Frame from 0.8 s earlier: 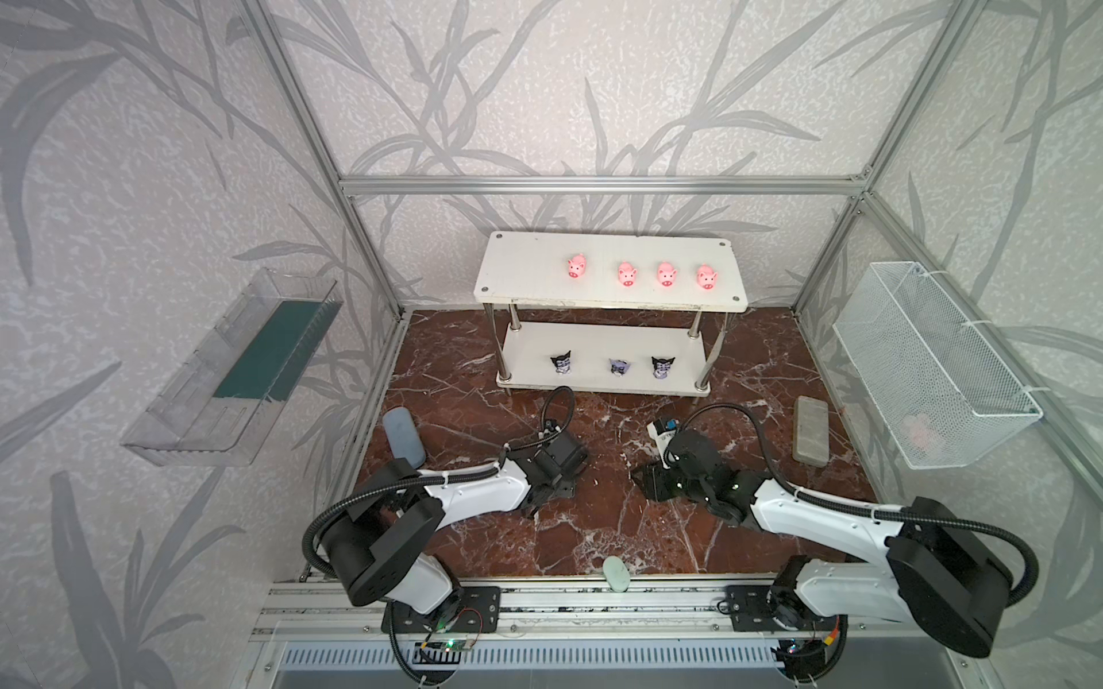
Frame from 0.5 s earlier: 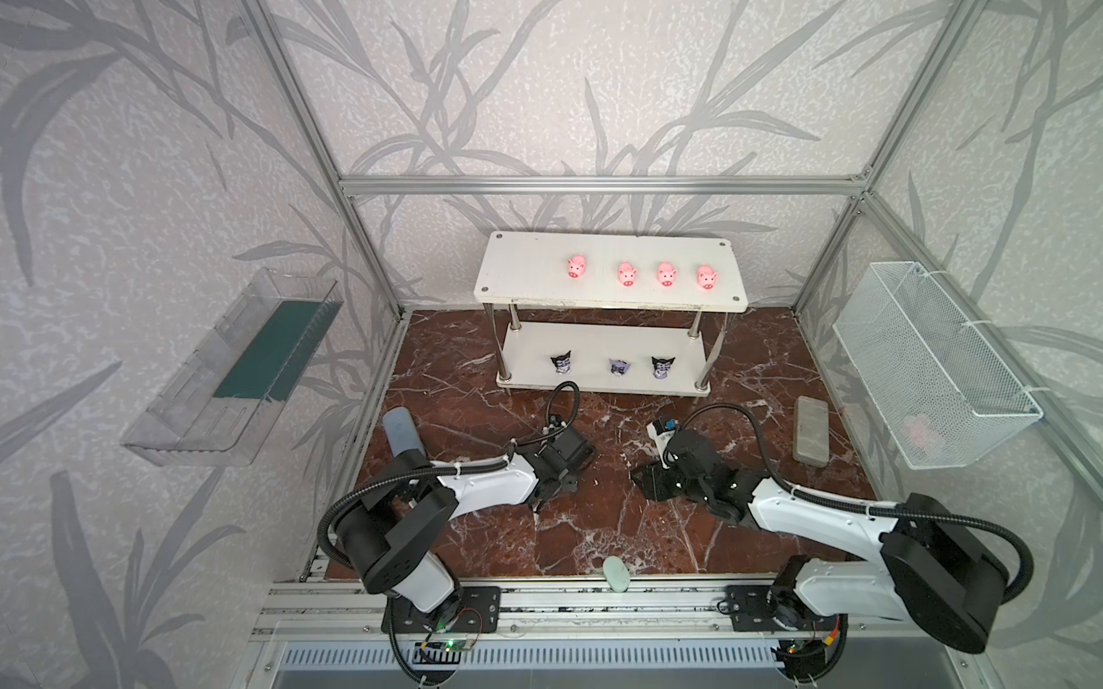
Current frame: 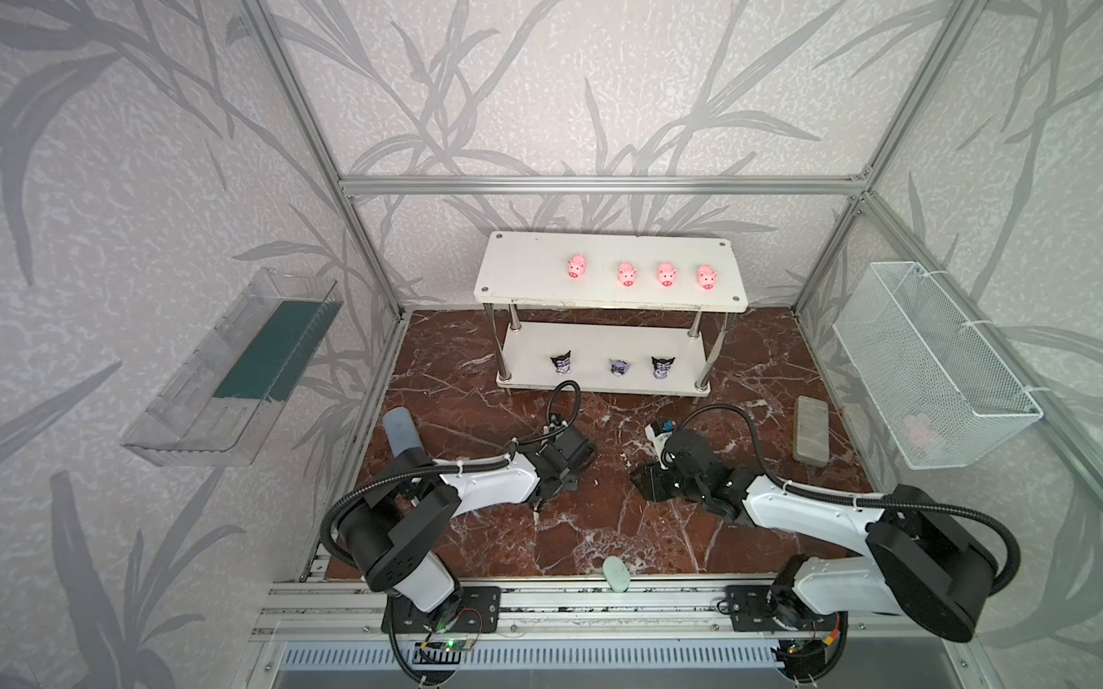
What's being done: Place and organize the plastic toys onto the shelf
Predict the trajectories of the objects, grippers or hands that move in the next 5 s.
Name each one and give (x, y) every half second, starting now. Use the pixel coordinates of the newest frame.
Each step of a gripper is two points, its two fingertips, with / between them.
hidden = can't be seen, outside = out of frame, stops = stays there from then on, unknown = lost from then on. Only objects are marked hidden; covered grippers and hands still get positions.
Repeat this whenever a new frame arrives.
robot's left gripper: (550, 468)/(562, 469) (551, 455)/(562, 455) (516, 370)/(529, 369) (514, 300)/(527, 300) (520, 265)/(533, 264) (521, 262)/(533, 261) (514, 262)/(526, 262) (518, 258)/(531, 257) (515, 258)/(537, 256) (512, 245)/(541, 242) (467, 264)/(504, 260)

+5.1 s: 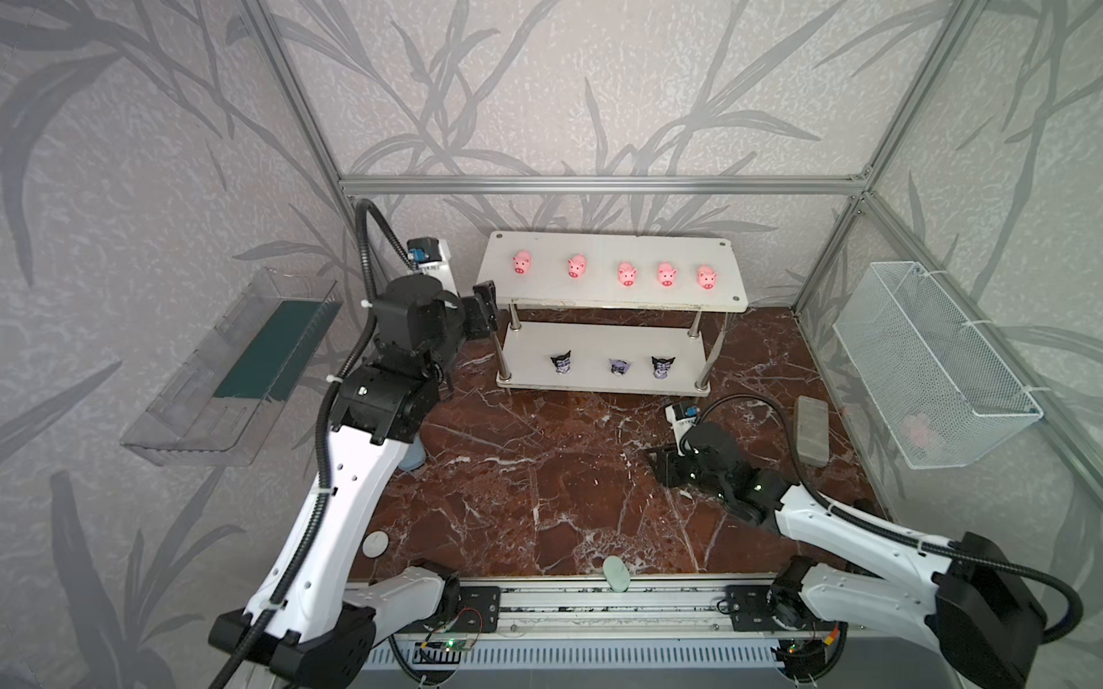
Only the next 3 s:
robot's left gripper: (453, 288)/(493, 283) (424, 393)/(466, 382) (407, 420)/(446, 404) (420, 412)/(457, 401) (420, 405)/(462, 393) stops
robot's right gripper: (645, 452)/(663, 449) (710, 424)/(734, 424) (720, 418)/(746, 419) (723, 416)/(750, 417) (746, 406)/(773, 411) (731, 402)/(762, 404) (712, 400)/(755, 399)

